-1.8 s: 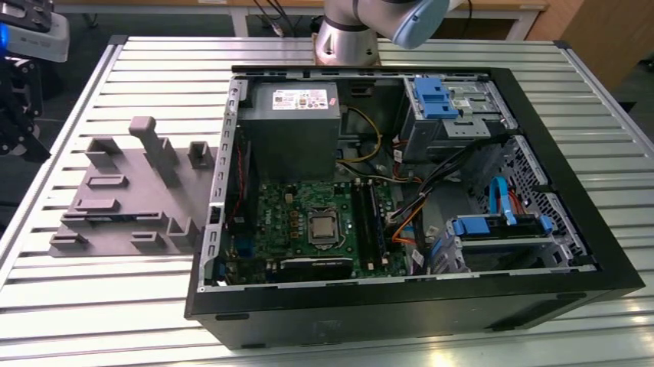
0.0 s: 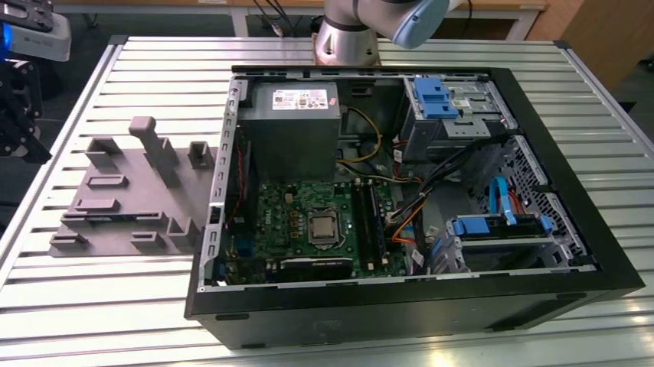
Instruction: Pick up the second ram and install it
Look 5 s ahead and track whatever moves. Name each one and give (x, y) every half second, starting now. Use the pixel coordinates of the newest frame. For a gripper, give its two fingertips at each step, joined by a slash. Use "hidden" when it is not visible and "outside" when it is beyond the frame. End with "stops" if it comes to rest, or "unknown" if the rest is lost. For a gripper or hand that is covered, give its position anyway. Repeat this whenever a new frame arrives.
gripper: (39, 162)/(39, 162) (40, 162)/(40, 163) (41, 164)/(41, 164) (43, 166)/(43, 166) (44, 167)/(44, 167) (46, 168)/(46, 169) (47, 169)/(47, 170) (48, 170)/(48, 171) stops

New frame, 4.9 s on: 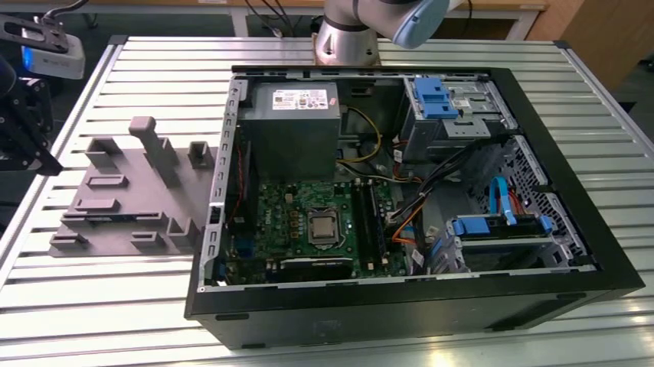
gripper: (51, 173)/(51, 174) (52, 175)/(52, 175) (53, 175)/(52, 176) (53, 176)/(53, 176) (54, 176)/(53, 177) (54, 176)/(54, 177) (56, 176)/(54, 180) (65, 175)/(57, 188) (70, 179)/(63, 192) (75, 181)/(66, 198) (79, 184)/(70, 202)

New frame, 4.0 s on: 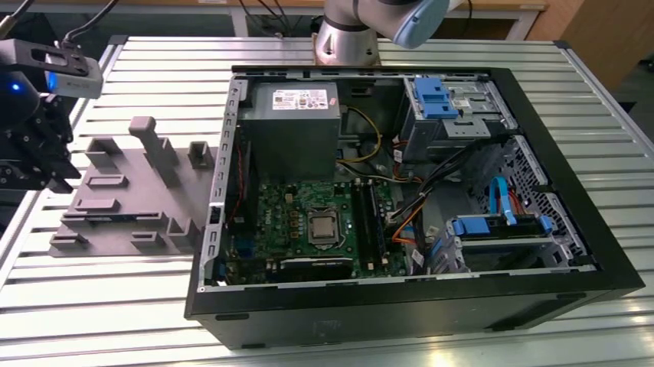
gripper: (70, 179)/(63, 192) (75, 181)/(66, 198) (79, 184)/(70, 202) (82, 187)/(73, 204) (86, 189)/(78, 206) (89, 192)/(82, 210) (92, 195)/(85, 213) (93, 197)/(86, 214) (94, 197)/(86, 214) (96, 199)/(88, 216) (98, 202)/(91, 219)

